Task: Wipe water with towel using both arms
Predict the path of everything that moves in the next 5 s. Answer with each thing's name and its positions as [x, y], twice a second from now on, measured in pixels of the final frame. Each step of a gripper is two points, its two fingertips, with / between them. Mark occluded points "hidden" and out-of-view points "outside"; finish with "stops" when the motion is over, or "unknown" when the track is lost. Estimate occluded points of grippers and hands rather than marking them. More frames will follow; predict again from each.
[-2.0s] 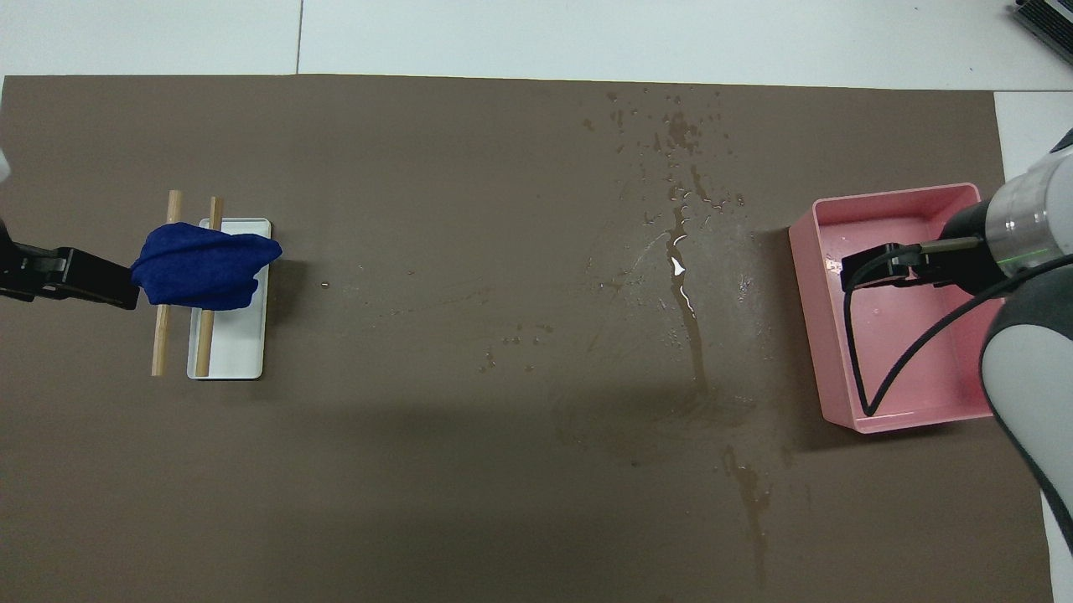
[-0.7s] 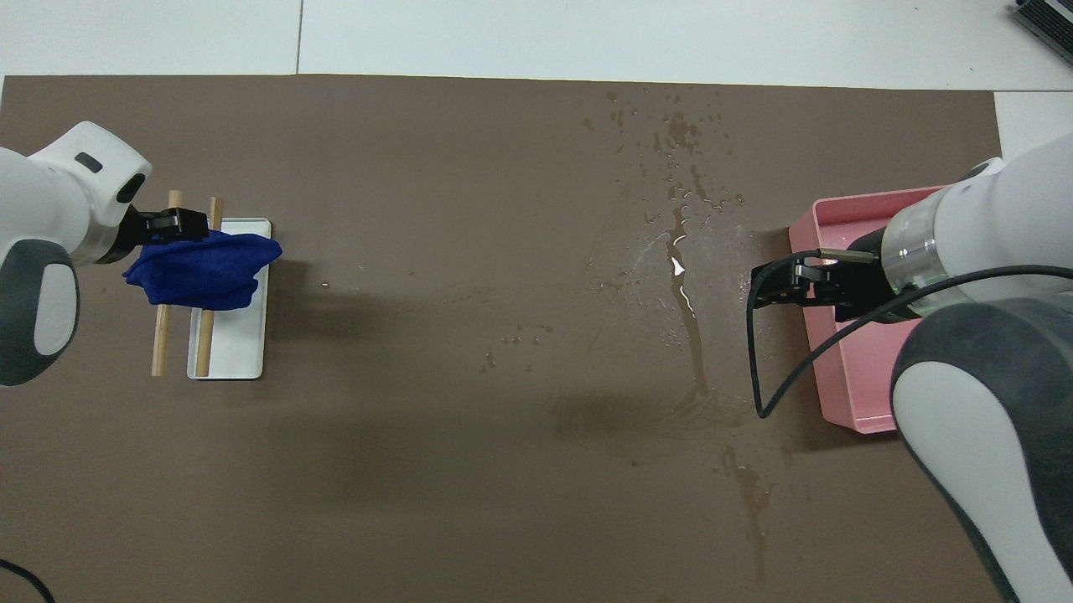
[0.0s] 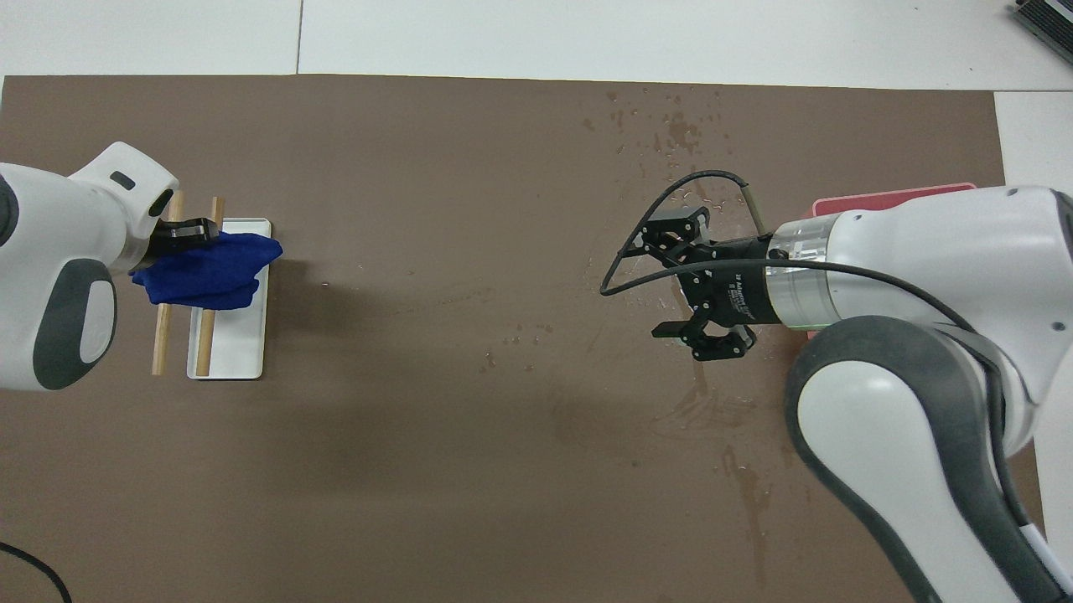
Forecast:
blue towel: [205, 268] [201, 266] [198, 265] [196, 263] [196, 261] [196, 261] [199, 263] [199, 264] [198, 257] [256, 243] [347, 282]
robot's left gripper: [196, 236]/[141, 243] [168, 235]/[146, 238] [154, 228]/[153, 229] [169, 219]/[168, 219] [120, 222]/[119, 223] [149, 226]/[121, 235] [168, 228]/[131, 239] [155, 239]/[146, 241] [158, 231]/[151, 235] [199, 208]/[197, 217] [304, 253]/[302, 263]
robot's right gripper: [651, 326]/[621, 253] [561, 349]/[543, 274] [488, 351]/[480, 276] [487, 349]/[480, 275] [483, 350]/[476, 276] [483, 350]/[476, 276] [483, 350]/[476, 276] [483, 350]/[476, 276] [483, 350]/[476, 276] [483, 350]/[476, 276] [473, 357]/[466, 282]

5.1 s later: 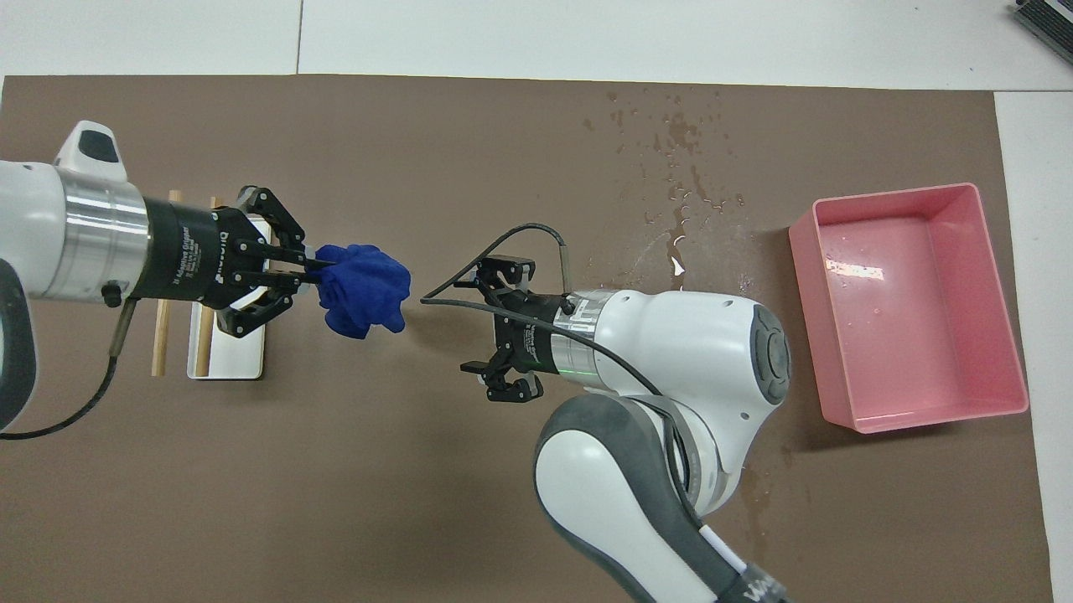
blue towel: [360, 288] [427, 334] [444, 338] [441, 329] [438, 330] [535, 340] [624, 348] [659, 348] [672, 351] [670, 327] [659, 273]
robot's left gripper: [321, 262]/[319, 272] [395, 312]/[393, 321] [425, 321]/[423, 330] [423, 312]/[422, 322] [423, 313]/[421, 322] [393, 267]/[374, 332] [262, 196]/[207, 265] [174, 213]/[81, 240] [145, 276]/[45, 284] [147, 287]/[48, 289] [134, 289]/[36, 286]
robot's right gripper: [467, 362]/[461, 286] [441, 375]/[439, 297] [443, 366]/[443, 289] [437, 344]/[437, 302] [436, 335]/[433, 322] [502, 364]/[493, 356] [657, 350]/[644, 350] [708, 371]/[697, 373] [701, 369]/[691, 372] [701, 319]/[691, 322] [677, 241]/[667, 243]

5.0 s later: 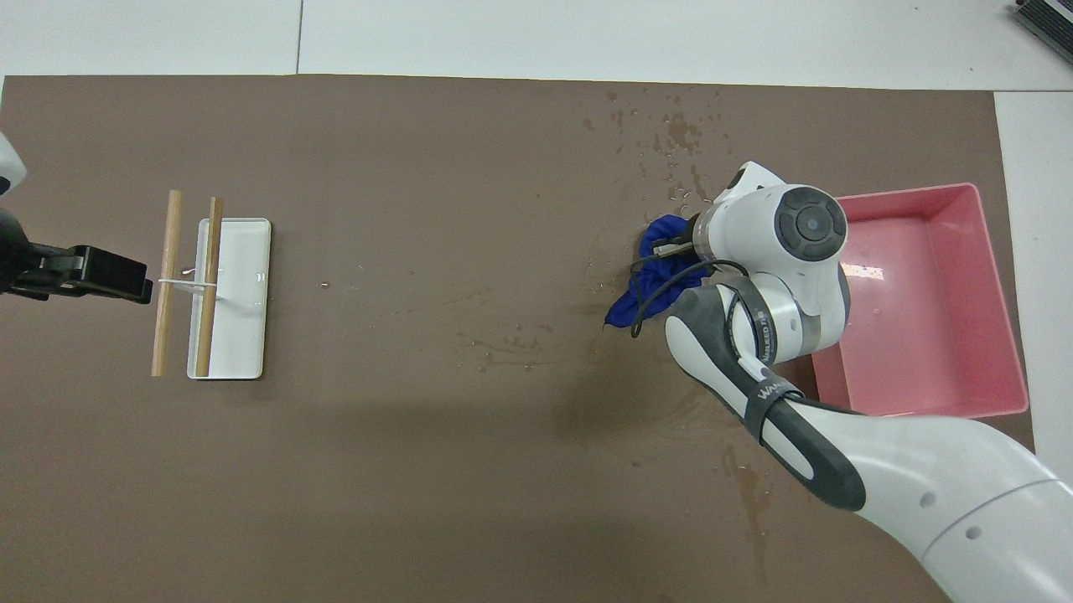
blue towel: [659, 273] [669, 215] [687, 180] [703, 165] [692, 190] [681, 212] [674, 242] [673, 248] [673, 255] [676, 298] [695, 402]
robot's right gripper: [677, 241]/[667, 243] [683, 175]/[674, 179] [703, 139]/[694, 145] [729, 129]/[719, 136] [710, 176]/[701, 181] [680, 219]/[671, 222] [671, 271]/[662, 273] [671, 272]/[662, 273] [671, 272]/[662, 273] [671, 272]/[662, 273] [705, 437]/[695, 437]

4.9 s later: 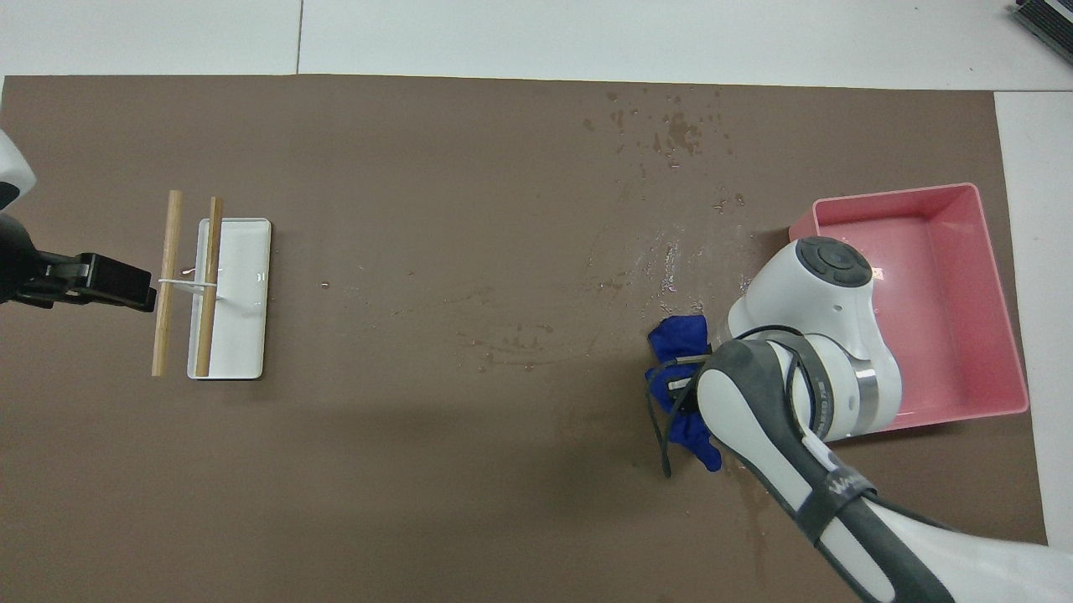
blue towel: [686, 389] [717, 435] [797, 433] [874, 406] [964, 347] [969, 313] [898, 330] [878, 337] stops
robot's right gripper: [693, 414]/[683, 415] [736, 457]/[725, 458] [859, 458]/[847, 458] [875, 410]/[862, 412] [1010, 351]/[996, 358] [1034, 299]/[1020, 310] [1071, 258]/[1000, 309] [1063, 299]/[961, 329] [967, 312]/[869, 324] [963, 284]/[868, 298] [984, 249]/[888, 263]

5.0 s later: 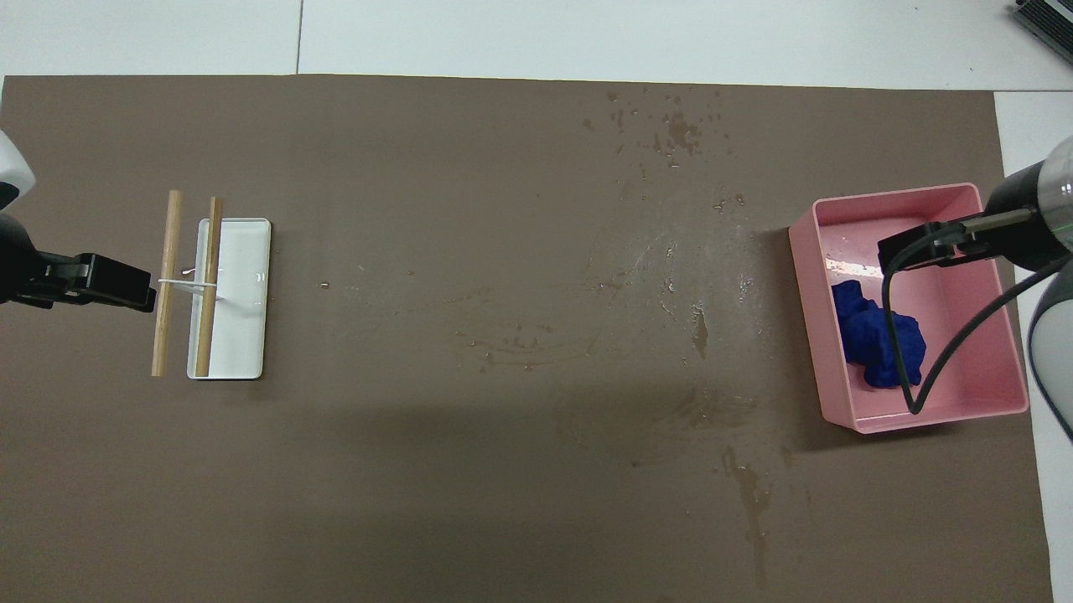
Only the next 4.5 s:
robot's right gripper: [984, 249]/[888, 263] [952, 254]/[864, 266] [962, 281]/[875, 290] [963, 285]/[876, 294] [967, 280]/[880, 289] [992, 269]/[901, 277] [1034, 259]/[943, 261] [1042, 260]/[950, 261] [1036, 260]/[946, 260] [1028, 260]/[940, 260]

